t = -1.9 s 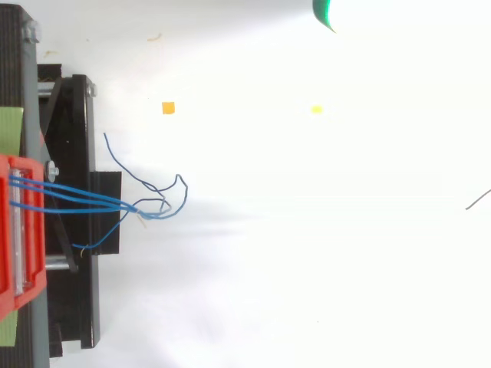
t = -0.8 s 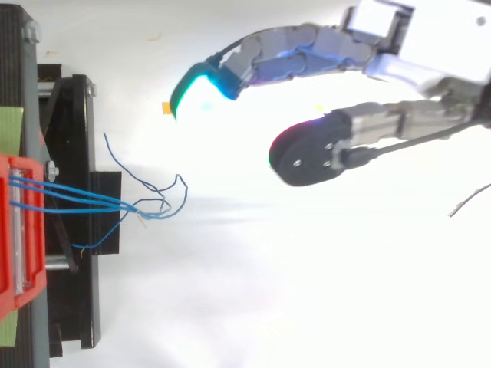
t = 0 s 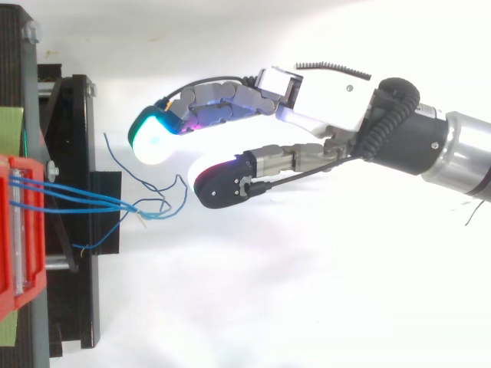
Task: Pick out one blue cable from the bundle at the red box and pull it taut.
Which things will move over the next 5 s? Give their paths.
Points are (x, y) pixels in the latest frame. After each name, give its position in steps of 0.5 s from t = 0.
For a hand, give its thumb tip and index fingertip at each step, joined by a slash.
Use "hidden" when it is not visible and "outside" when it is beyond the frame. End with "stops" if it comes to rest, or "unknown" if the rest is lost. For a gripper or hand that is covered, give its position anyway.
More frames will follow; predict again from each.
robot hand: (190, 188)/(143, 159) (181, 208)/(130, 176) (173, 228)/(116, 193) (164, 241)/(104, 206) (159, 248)/(100, 219) (155, 249)/(103, 228) (150, 245)/(107, 231) (148, 243)/(113, 235) (147, 241)/(118, 238) (144, 231)/(118, 237) (142, 233)/(117, 241)

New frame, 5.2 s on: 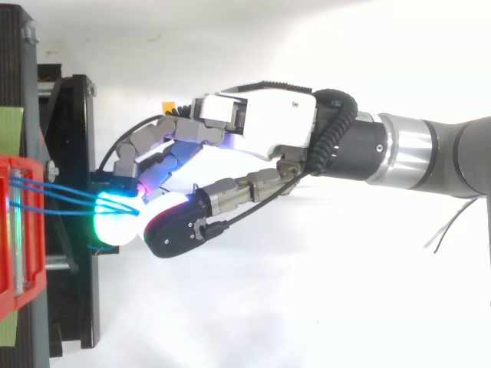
robot hand: (141, 234)/(117, 242) (137, 236)/(112, 246) (139, 234)/(117, 244) (137, 235)/(114, 246) (143, 237)/(120, 245) (144, 238)/(124, 246) (146, 239)/(127, 246) (148, 240)/(129, 246) (150, 241)/(129, 247) (148, 234)/(129, 248) (147, 236)/(130, 245)

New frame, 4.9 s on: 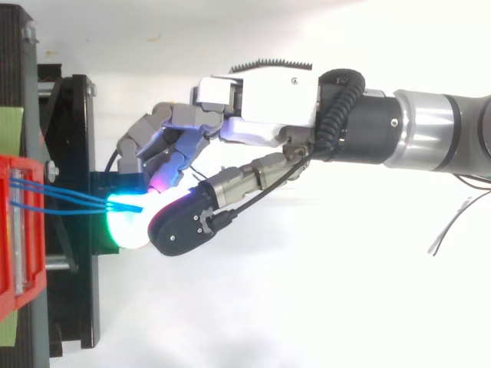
blue cable: (132, 209) (134, 208) (134, 207) (134, 207) (135, 206) (137, 209) (137, 207) (137, 204) (138, 196) stops
blue cable: (131, 206) (131, 210) (129, 207) (128, 208) (129, 212) (127, 211) (127, 215) stops
blue cable: (123, 208) (123, 212) (121, 212) (121, 214) (121, 217) (120, 219) (120, 219) (120, 222) stops
robot hand: (146, 234)/(130, 245) (150, 243)/(130, 245) (147, 232)/(127, 245) (147, 232)/(126, 245) (148, 241)/(126, 245) (139, 217)/(124, 245) (142, 237)/(124, 245) (144, 241)/(122, 243) (149, 243)/(122, 235) (154, 249)/(124, 234) (158, 255)/(125, 233)

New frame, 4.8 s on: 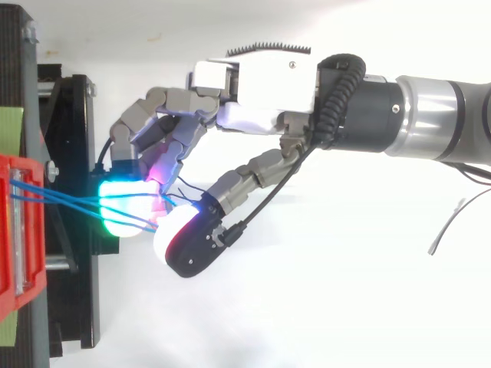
blue cable: (138, 195) (140, 193) (141, 192) (142, 192) (144, 193) (144, 194) (145, 196) (154, 208) (161, 210) (164, 204) (170, 202)
blue cable: (126, 215) (125, 220) (125, 225) (123, 233) (123, 236) (124, 235) (124, 237) (115, 249) (110, 253) (111, 250) (112, 248)
blue cable: (120, 222) (119, 229) (118, 236) (117, 241) (117, 241) (117, 241) (117, 243) (110, 254) (106, 258) (107, 253) (108, 250)
robot hand: (160, 257)/(124, 233) (157, 253)/(125, 233) (154, 250)/(125, 232) (154, 251)/(126, 233) (137, 205)/(125, 233) (130, 200)/(124, 232) (130, 207)/(124, 233) (150, 223)/(143, 243) (164, 226)/(158, 243) (167, 216)/(162, 235) (176, 213)/(171, 233)

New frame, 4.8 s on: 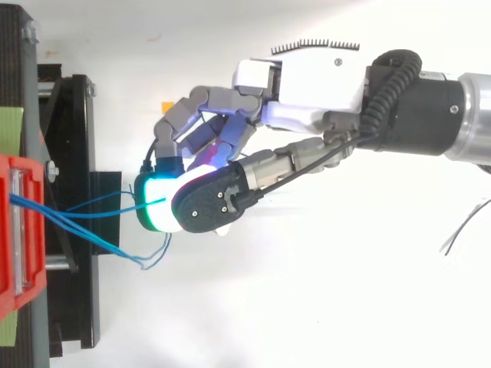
blue cable: (166, 199) (176, 206) (186, 213) (193, 217) (198, 219) stops
robot hand: (169, 210)/(165, 230) (187, 217)/(180, 236) (204, 225)/(195, 243) (215, 230)/(203, 248) (214, 233)/(202, 249) stops

